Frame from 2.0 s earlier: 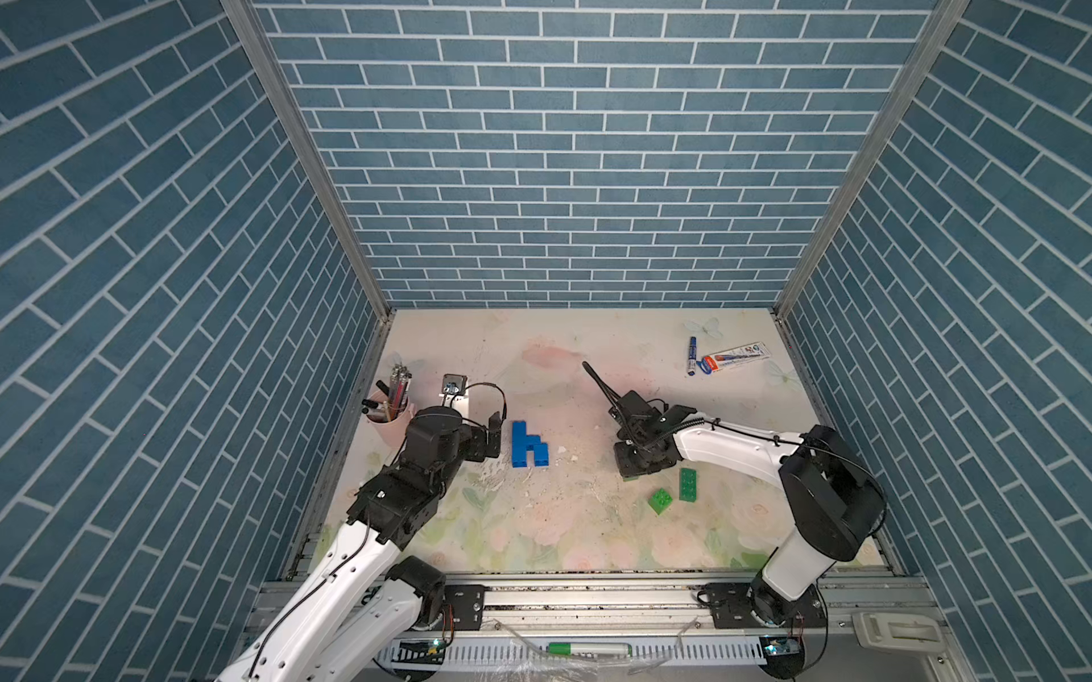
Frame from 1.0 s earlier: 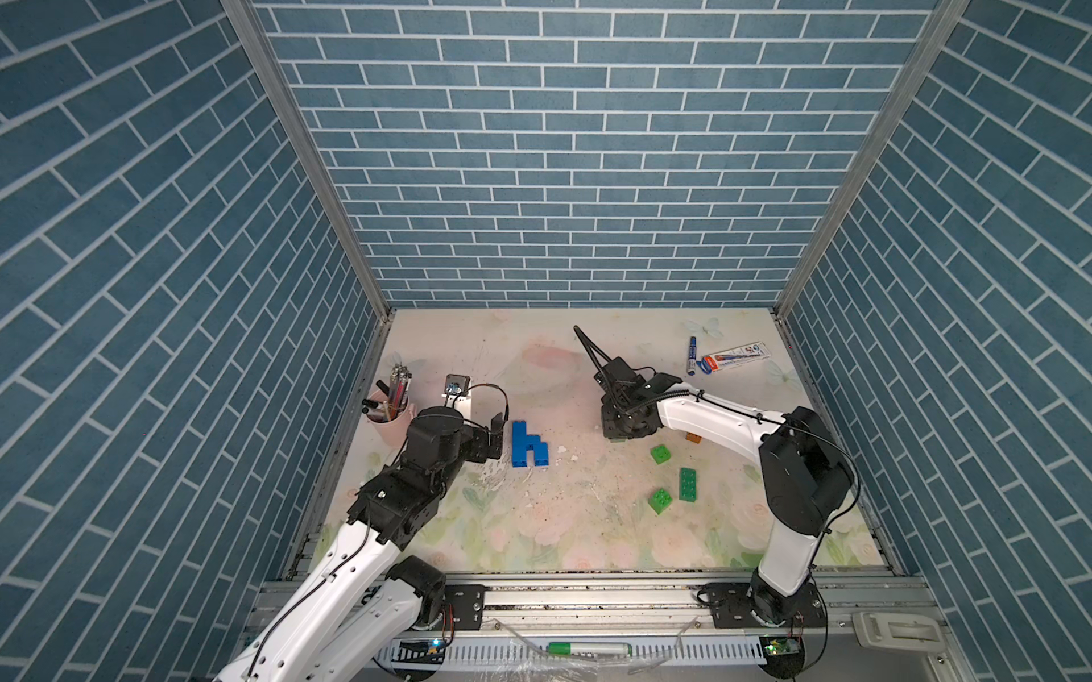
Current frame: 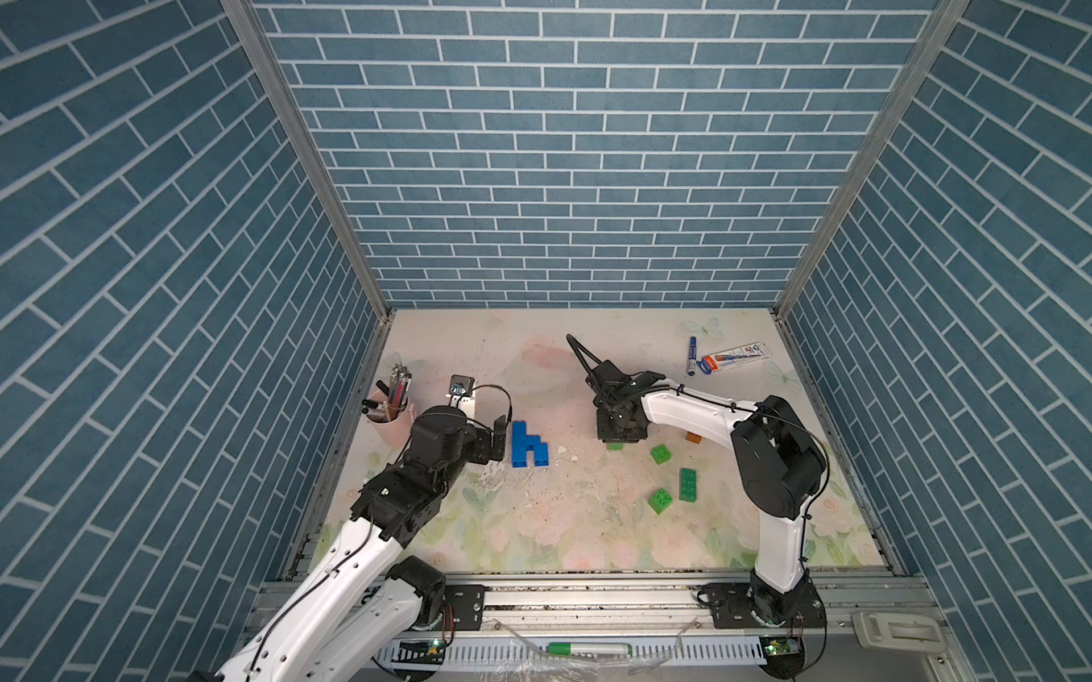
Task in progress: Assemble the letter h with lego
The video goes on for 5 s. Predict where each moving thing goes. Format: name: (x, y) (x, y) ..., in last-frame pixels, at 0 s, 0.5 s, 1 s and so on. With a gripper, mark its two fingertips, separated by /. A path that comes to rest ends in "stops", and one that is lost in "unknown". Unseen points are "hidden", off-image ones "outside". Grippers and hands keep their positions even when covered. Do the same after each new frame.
robot's right gripper: (607, 435)/(621, 435) (599, 433)/(630, 433) (630, 431)/(674, 433) (652, 479)/(694, 480) (636, 494)/(668, 490) (626, 497)/(653, 491) (638, 503)/(665, 495) (637, 506)/(660, 498) (637, 512)/(655, 505) (639, 502)/(653, 498) (637, 453)/(651, 451)

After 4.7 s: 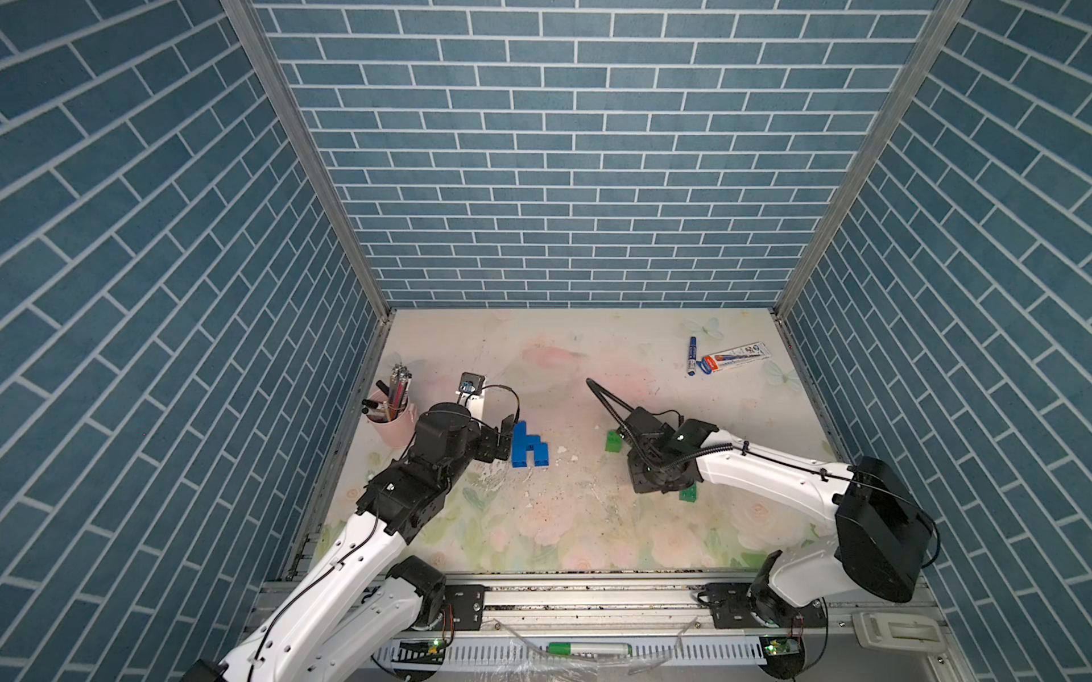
robot's right gripper: (639, 479)/(653, 476) (635, 449)/(648, 447) (640, 446)/(654, 446) (639, 441)/(652, 440) (636, 440)/(651, 439) (632, 432)/(655, 430) (593, 443)/(613, 439) (592, 452)/(612, 449) (599, 453)/(619, 450) (603, 461)/(623, 457) (602, 454)/(634, 447)

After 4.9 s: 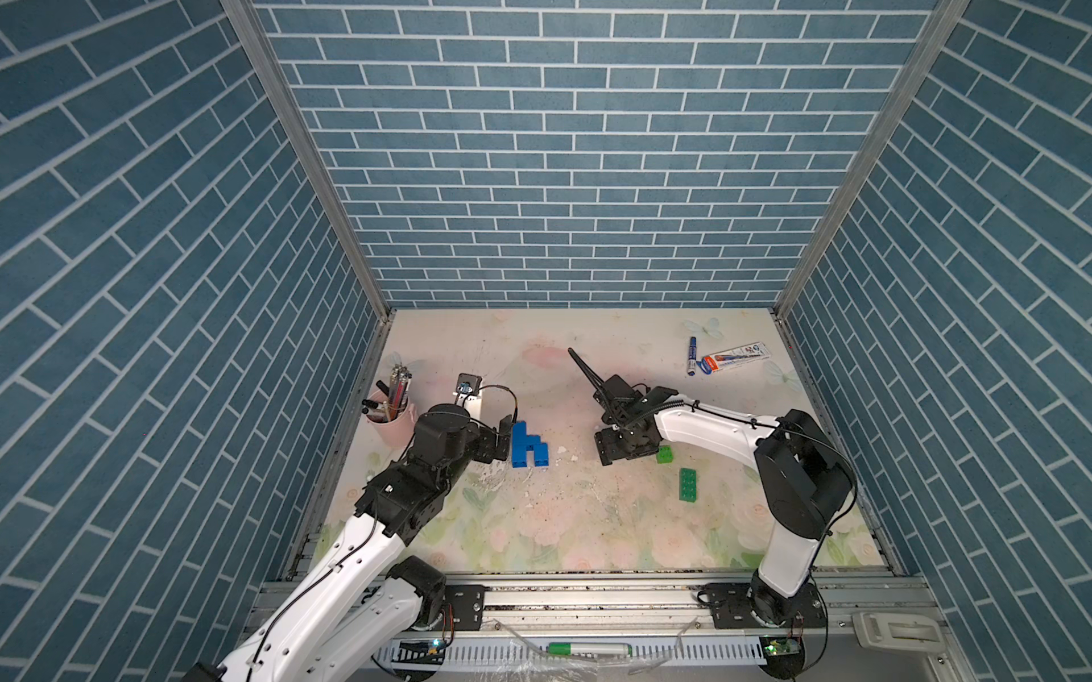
long dark green lego brick: (688, 484) (688, 484) (688, 484) (688, 484) (688, 484) (688, 484) (688, 484) (688, 484) (685, 477) (663, 448) (641, 418)
robot's right gripper: (603, 456)/(634, 449) (596, 445)/(627, 438) (594, 447)/(624, 440) (592, 448)/(622, 441) (613, 439)/(644, 434) (673, 484)/(702, 486) (674, 484)/(698, 488) (680, 486)/(696, 489) (680, 474)/(695, 474) (653, 416)/(666, 411) (639, 423)/(645, 411)

